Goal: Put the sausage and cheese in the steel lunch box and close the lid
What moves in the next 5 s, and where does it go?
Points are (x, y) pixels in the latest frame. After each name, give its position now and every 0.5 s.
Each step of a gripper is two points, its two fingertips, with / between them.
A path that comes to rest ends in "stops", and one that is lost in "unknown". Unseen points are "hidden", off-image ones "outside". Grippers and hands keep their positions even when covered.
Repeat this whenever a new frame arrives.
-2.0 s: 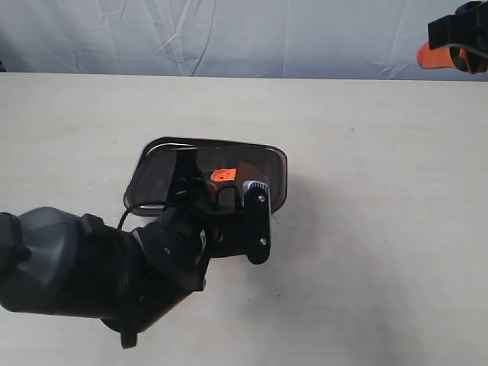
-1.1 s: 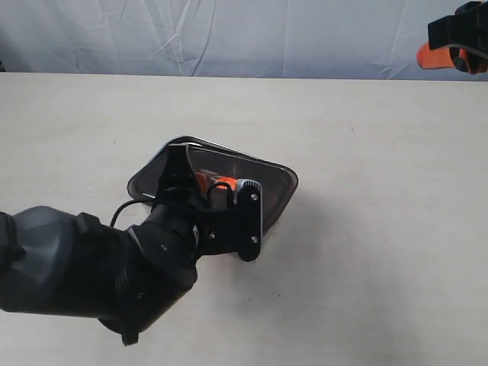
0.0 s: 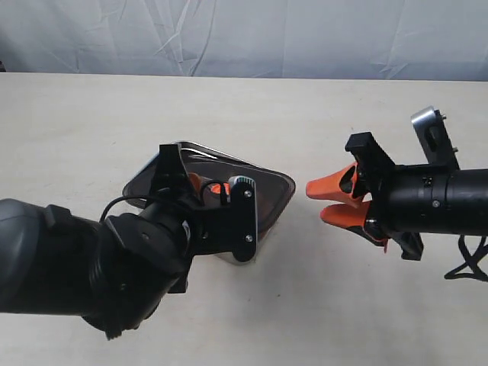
robot's left gripper: (191, 180)/(193, 218) (191, 180)/(193, 218) (191, 180)/(193, 218) (192, 180)/(194, 218) (191, 180)/(192, 218) (186, 180)/(185, 218) (157, 172)/(158, 212) (109, 146)/(117, 189) (44, 148)/(74, 188) (39, 143)/(75, 180) (40, 148)/(76, 177)
robot's right gripper: (308, 188)/(325, 214) (280, 209)/(299, 232) (272, 206)/(291, 229) (269, 203)/(287, 227) (253, 197)/(274, 219) (254, 196)/(275, 217) (256, 194)/(277, 215) (260, 194)/(281, 214) (276, 204)/(276, 205) (286, 204)/(286, 204) (285, 178)/(285, 178)

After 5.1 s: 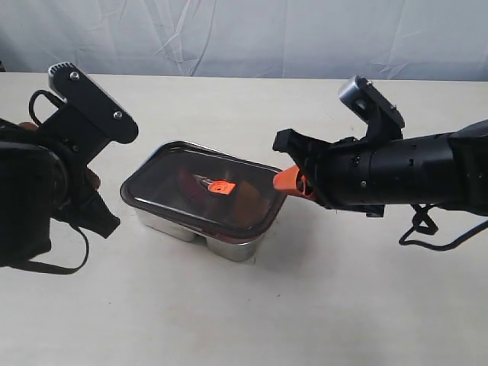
robot's left gripper: (38, 146)/(74, 175) (56, 158)/(92, 182) (78, 161)/(112, 184) (114, 211)/(121, 214) (145, 229)/(146, 229) (159, 220)/(159, 220) (161, 217)/(161, 217) (141, 199)/(141, 199) (88, 180)/(88, 180) stops
robot's right gripper: (277, 184)/(277, 184) (264, 222)/(264, 222) (265, 222)/(265, 222) (266, 221)/(266, 221) (268, 219)/(268, 219) (271, 218)/(271, 218) (260, 195)/(260, 195) (292, 162)/(292, 162) (315, 179)/(315, 179) (297, 180)/(297, 180) (292, 173)/(292, 173)

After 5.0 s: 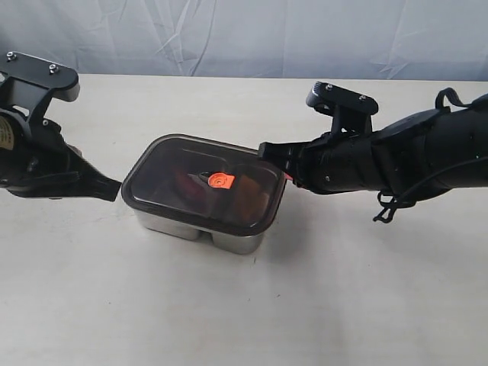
robot's left gripper: (89, 178)/(89, 178) (131, 159)/(132, 159) (151, 183)/(151, 183) (165, 179)/(165, 180) (170, 178)/(170, 178) (169, 179)/(170, 179) (164, 174)/(164, 174) (44, 32)/(45, 32) outside stops
robot's right gripper: (292, 173)/(292, 173) (271, 149)/(271, 149) (262, 168)/(262, 168) (261, 171)/(261, 171) (256, 177)/(256, 177) (254, 179)/(254, 179) (252, 164)/(252, 164) (302, 61)/(302, 61) outside outside outside

